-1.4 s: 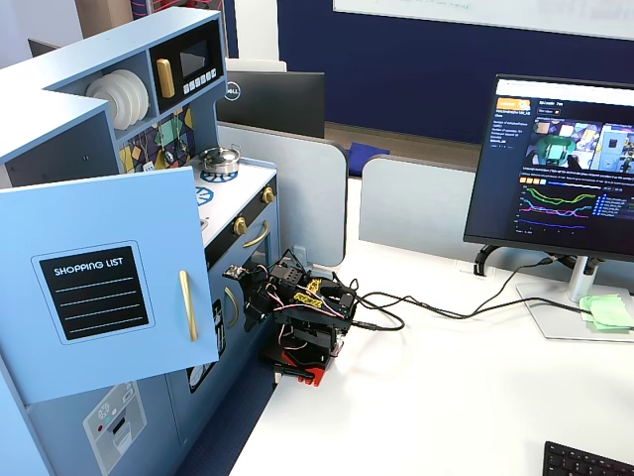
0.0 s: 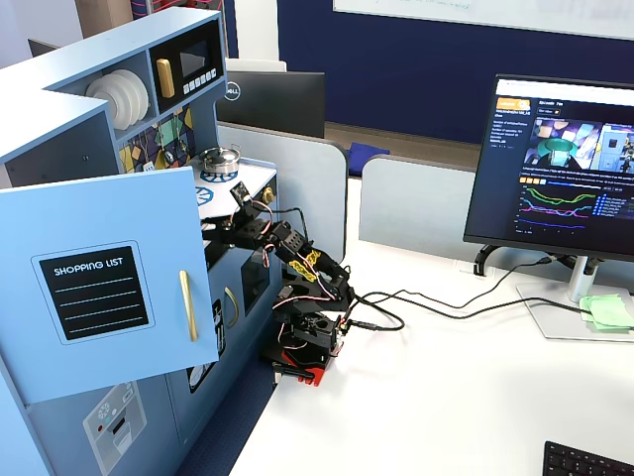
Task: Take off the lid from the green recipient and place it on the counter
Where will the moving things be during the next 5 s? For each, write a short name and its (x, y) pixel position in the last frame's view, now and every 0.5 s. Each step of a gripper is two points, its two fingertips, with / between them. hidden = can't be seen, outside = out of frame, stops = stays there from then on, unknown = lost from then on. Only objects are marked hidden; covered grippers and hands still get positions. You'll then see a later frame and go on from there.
black robot gripper: (181, 235)/(185, 228) (178, 224)/(184, 217) (174, 214)/(182, 205) (174, 212)/(181, 204) (176, 211)/(180, 206) (177, 201)/(181, 197) (190, 199)/(195, 195) (203, 197)/(209, 194) (208, 196)/(218, 193) (213, 220)/(226, 218) (237, 279)/(244, 278)

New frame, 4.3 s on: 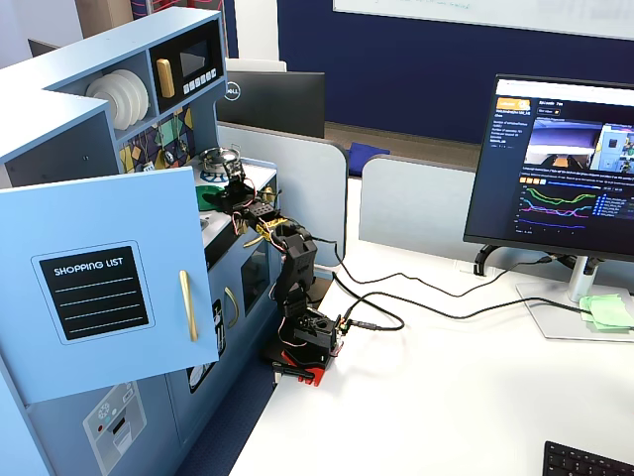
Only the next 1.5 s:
black robot gripper: (203, 196)/(219, 194) (227, 255)/(237, 254) (245, 308)/(249, 307) (246, 324)/(249, 324)

